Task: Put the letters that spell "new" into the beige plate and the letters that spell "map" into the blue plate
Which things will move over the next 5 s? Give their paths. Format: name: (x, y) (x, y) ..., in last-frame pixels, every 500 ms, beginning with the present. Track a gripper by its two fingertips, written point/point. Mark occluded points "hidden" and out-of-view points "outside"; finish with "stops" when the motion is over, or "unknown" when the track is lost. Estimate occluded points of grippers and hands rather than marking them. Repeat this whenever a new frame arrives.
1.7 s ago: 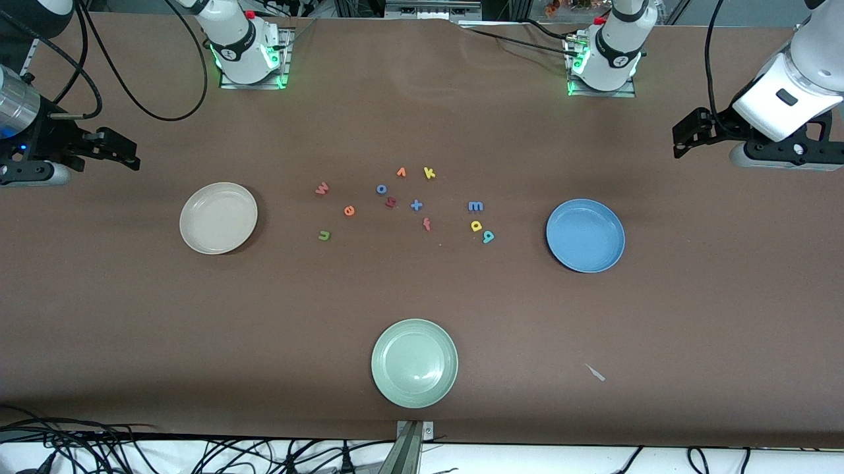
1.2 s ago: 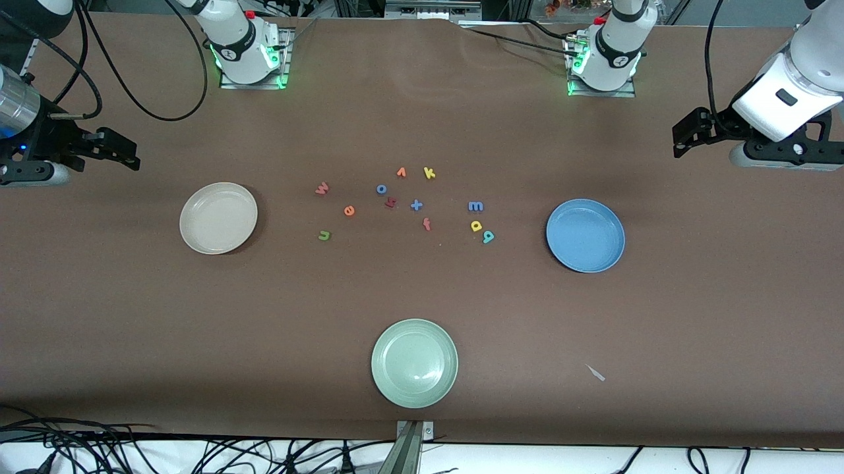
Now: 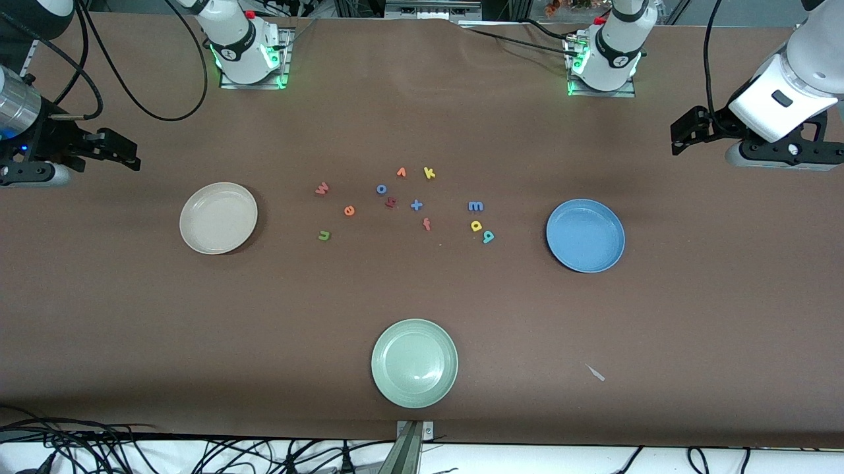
robot's left gripper: (674, 151)/(729, 154) (657, 159)/(709, 163) (590, 196)/(635, 201) (516, 224)/(554, 214) (479, 248)/(509, 229) (477, 241)/(502, 226) (476, 242)/(495, 230) (478, 241)/(494, 231) (480, 240)/(491, 233) (494, 238)/(505, 232) (549, 242)/(561, 237)
robot's right gripper: (86, 167)/(137, 166) (90, 169)/(140, 168) (154, 187)/(201, 180) (242, 214)/(283, 211) (283, 227)/(320, 228) (301, 231)/(335, 233) (302, 235)/(335, 237) (304, 235)/(334, 237) (309, 236)/(333, 237) stops

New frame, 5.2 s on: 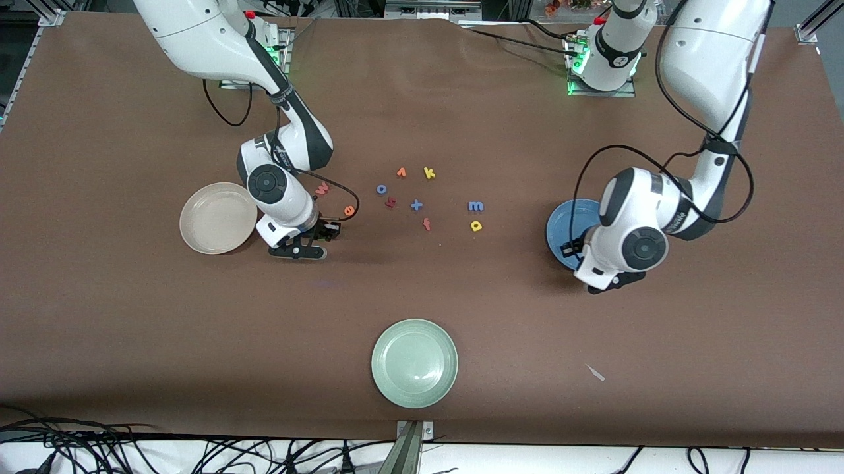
green letter n: (324, 236) hidden hidden hidden hidden (236, 228) stops
robot's left gripper: (572, 243)/(585, 239) (571, 239)/(590, 235) (523, 232)/(558, 226) (467, 225)/(500, 218) (464, 226)/(492, 220) (465, 228)/(485, 222) (471, 228)/(480, 225) (501, 231)/(511, 229) (557, 235)/(567, 235) (571, 234)/(581, 234) (560, 233)/(575, 234)
robot's right gripper: (316, 238)/(328, 239) (317, 239)/(327, 239) (277, 234)/(288, 233) (229, 226)/(239, 223) (224, 219)/(248, 218) (268, 195)/(300, 206) (295, 178)/(323, 193) (305, 181)/(331, 195) (312, 185)/(334, 196) (320, 190)/(329, 194) (318, 190)/(326, 194)

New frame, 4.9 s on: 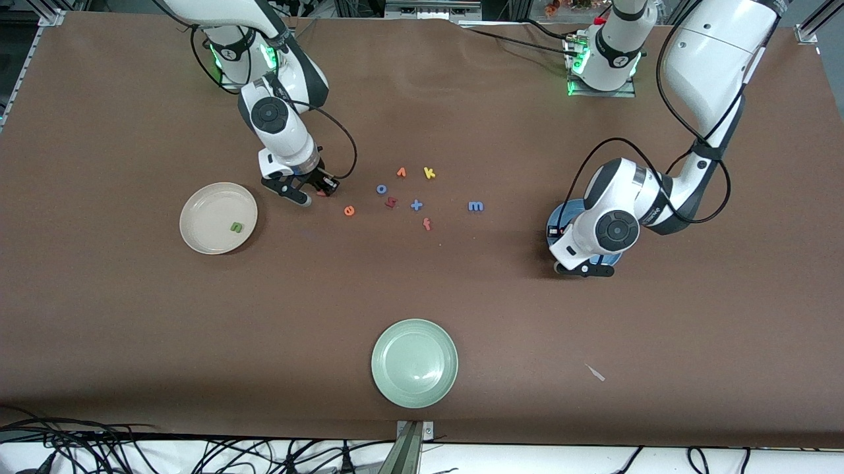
pink letter w: (322, 188) (273, 201) hidden (243, 215) stops
robot's left gripper: (561, 233)/(574, 234) (541, 229)/(577, 230) (499, 213)/(533, 201) (465, 210)/(486, 183) (466, 213)/(480, 185) (472, 216)/(483, 190) (472, 219)/(481, 198) (472, 217)/(478, 201) (471, 211)/(474, 203) (480, 214)/(484, 206) (528, 221)/(535, 213)
robot's right gripper: (320, 190)/(328, 194) (270, 200)/(280, 202) (236, 207)/(246, 206) (221, 209)/(250, 206) (263, 203)/(299, 202) (311, 204)/(345, 205) (327, 209)/(360, 209) (333, 212)/(362, 211) (339, 212)/(357, 212) stops

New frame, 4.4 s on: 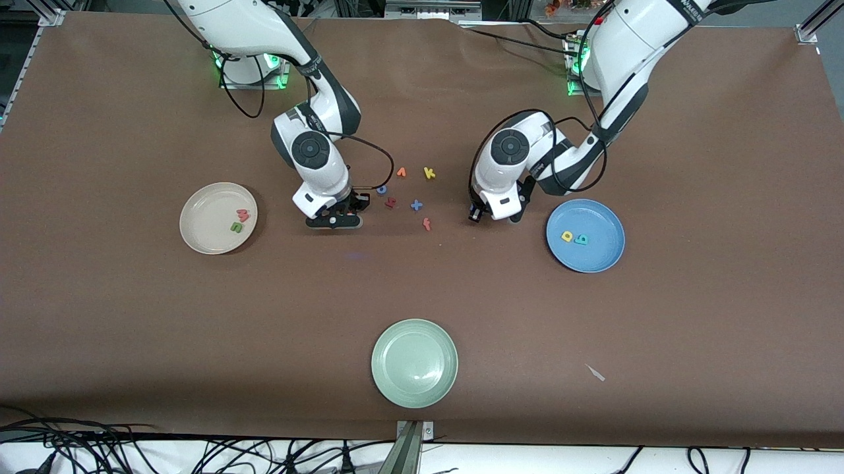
robot's left gripper: (474, 213)/(477, 204) (516, 221)/(522, 213) (566, 227)/(575, 221) (587, 231)/(597, 225) (587, 238)/(613, 222) (614, 239)/(655, 225) (640, 223)/(687, 222) (674, 189)/(726, 192) (667, 178)/(719, 182) (673, 168)/(726, 172) (678, 173)/(731, 177)
robot's right gripper: (343, 213)/(354, 213) (344, 213)/(354, 213) (309, 213)/(320, 213) (237, 210)/(248, 210) (208, 209)/(226, 210) (192, 203)/(233, 203) (183, 188)/(227, 186) (151, 169)/(200, 163) (97, 147)/(149, 146) (75, 148)/(127, 149) (77, 148)/(129, 149)

